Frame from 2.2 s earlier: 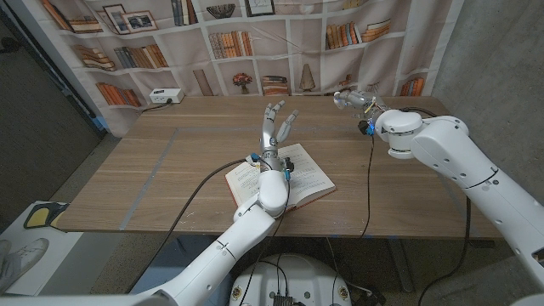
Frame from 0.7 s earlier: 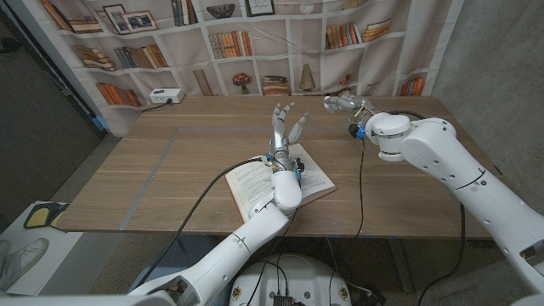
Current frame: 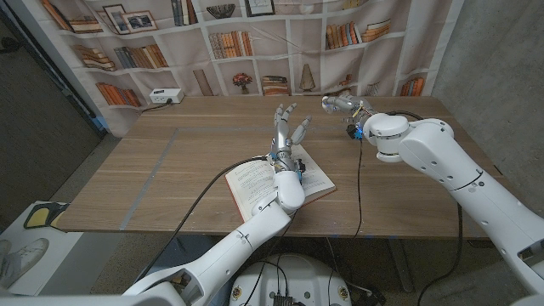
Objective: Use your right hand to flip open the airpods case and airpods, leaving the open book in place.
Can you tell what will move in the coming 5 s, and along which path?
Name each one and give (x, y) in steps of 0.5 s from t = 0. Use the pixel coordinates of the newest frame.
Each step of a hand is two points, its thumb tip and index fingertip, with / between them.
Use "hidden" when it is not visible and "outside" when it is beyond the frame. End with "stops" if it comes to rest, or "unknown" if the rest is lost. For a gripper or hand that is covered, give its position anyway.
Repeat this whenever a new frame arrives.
white AirPods case: (327, 103) (326, 103) (325, 104) (323, 105) (322, 107) (322, 108) (320, 110) stops
left robot hand: (310, 117)/(296, 105) (314, 118)/(300, 105) (318, 118)/(303, 105) (321, 118)/(307, 105) (323, 118)/(309, 105) (324, 118)/(311, 105) (324, 118)/(312, 106) (323, 119)/(312, 108) (323, 120)/(313, 111) stops
right robot hand: (324, 101)/(326, 106) (323, 102)/(324, 106) (321, 103)/(323, 107) (320, 104)/(322, 108) (319, 105)/(320, 109) (318, 107)/(319, 110) (316, 108)/(319, 111) (315, 110)/(318, 112) stops

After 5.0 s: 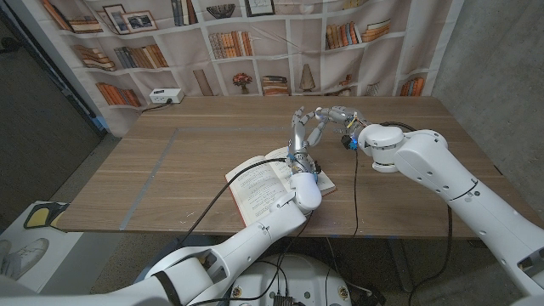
white AirPods case: (321, 114) (321, 114) (318, 115) (316, 115) (315, 116) (313, 115) (308, 113) (301, 111) (294, 110) stops
left robot hand: (324, 122)/(314, 113) (324, 121)/(314, 113) (322, 120)/(312, 117) (318, 121)/(310, 118) (318, 121)/(310, 118) (315, 119)/(308, 118) (309, 117)/(302, 115) (301, 114)/(295, 112) (294, 113)/(290, 111) (292, 112)/(288, 111) (290, 113)/(286, 112)
right robot hand: (318, 113)/(319, 109) (318, 114)/(320, 109) (322, 116)/(323, 111) (320, 117)/(322, 112) (320, 118)/(321, 112) (327, 118)/(322, 107) (335, 117)/(325, 105) (340, 115)/(329, 103) (341, 108)/(330, 98) (336, 101)/(330, 94) (323, 89)/(338, 86)

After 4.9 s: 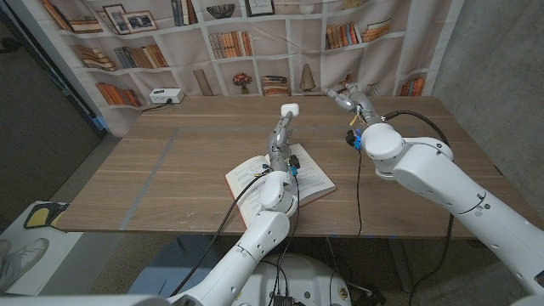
white AirPods case: (290, 110) (290, 110) (293, 109) (295, 108) (296, 108) (297, 109) (299, 109) (300, 110) stops
left robot hand: (290, 113)/(286, 112) (290, 114)/(286, 112) (294, 112)/(289, 110) (296, 112)/(291, 110) (297, 111)/(292, 111) (298, 112)/(293, 111) (299, 112)/(294, 111) (300, 113)/(295, 111) stops
right robot hand: (325, 90)/(337, 88) (318, 87)/(341, 78) (311, 84)/(335, 70) (305, 86)/(329, 68) (299, 88)/(322, 66) (295, 89)/(315, 63) (291, 91)/(309, 60) (289, 92)/(304, 58) (290, 93)/(300, 57) (292, 94)/(297, 58) (295, 97)/(298, 62)

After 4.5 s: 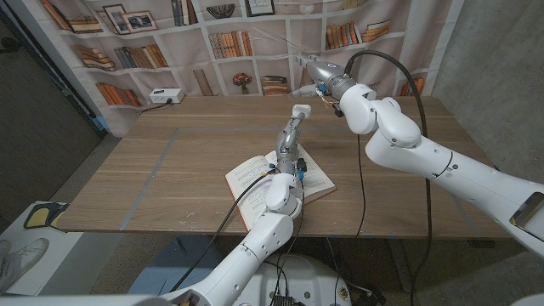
right robot hand: (292, 94)/(297, 58) (295, 97)/(298, 62) (298, 100)/(300, 66) (298, 102)/(300, 67) (299, 103)/(300, 68) stops

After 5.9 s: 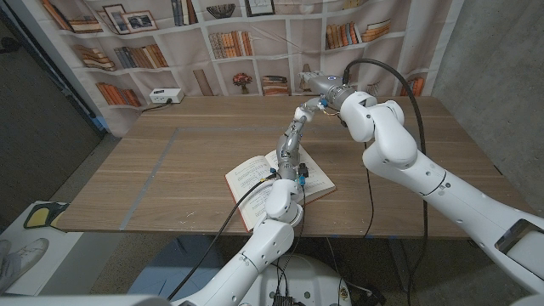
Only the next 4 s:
white AirPods case: (303, 114) (303, 114) (302, 115) (302, 115) (301, 115) (296, 113) (291, 112) (285, 111) (278, 111)
left robot hand: (304, 117)/(299, 116) (303, 118)/(299, 116) (302, 118)/(298, 116) (302, 118)/(298, 116) (301, 119)/(297, 116) (295, 118)/(292, 115) (290, 116)/(287, 113) (284, 115)/(281, 113) (276, 115)/(274, 113)
right robot hand: (300, 108)/(301, 74) (301, 108)/(301, 75) (301, 108)/(300, 76) (302, 107)/(300, 76) (303, 100)/(301, 72) (301, 93)/(304, 69) stops

